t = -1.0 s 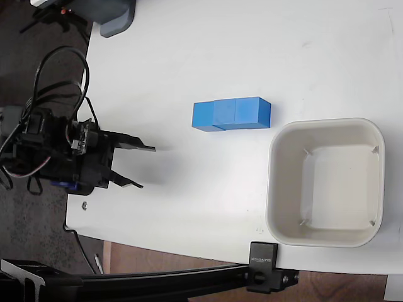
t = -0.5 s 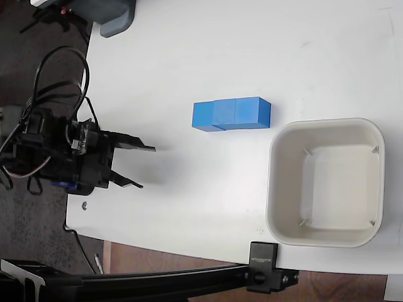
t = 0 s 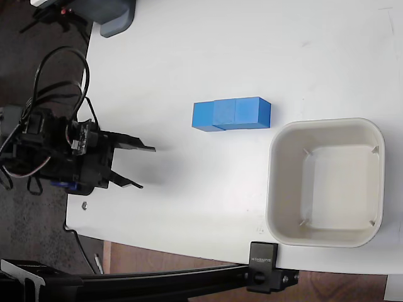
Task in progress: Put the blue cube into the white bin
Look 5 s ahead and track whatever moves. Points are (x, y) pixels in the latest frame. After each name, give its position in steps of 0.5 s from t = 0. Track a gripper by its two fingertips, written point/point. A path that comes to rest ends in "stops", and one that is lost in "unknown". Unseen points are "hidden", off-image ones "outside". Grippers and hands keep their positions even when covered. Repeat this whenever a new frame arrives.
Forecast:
black robot gripper: (155, 150)/(143, 187) (155, 150)/(143, 188) (153, 153)/(139, 191) (150, 146)/(135, 186) (165, 108)/(152, 152) (184, 94)/(173, 136) (194, 93)/(183, 134) (201, 94)/(191, 135) (209, 95)/(199, 135) (213, 99)/(205, 136) (213, 101)/(210, 130)

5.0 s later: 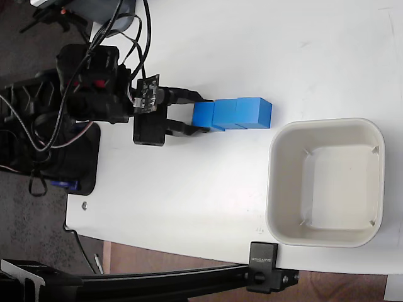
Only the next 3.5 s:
blue cube: (207, 116) (189, 125) (220, 131) (292, 162) (332, 173) (330, 175) stops
black robot gripper: (213, 101)/(210, 130) (193, 110)/(188, 139) (223, 113)/(221, 149) (284, 139)/(278, 186) (275, 138)/(265, 193) (196, 119)/(185, 166) (155, 131)/(143, 173) (151, 143)/(138, 182)

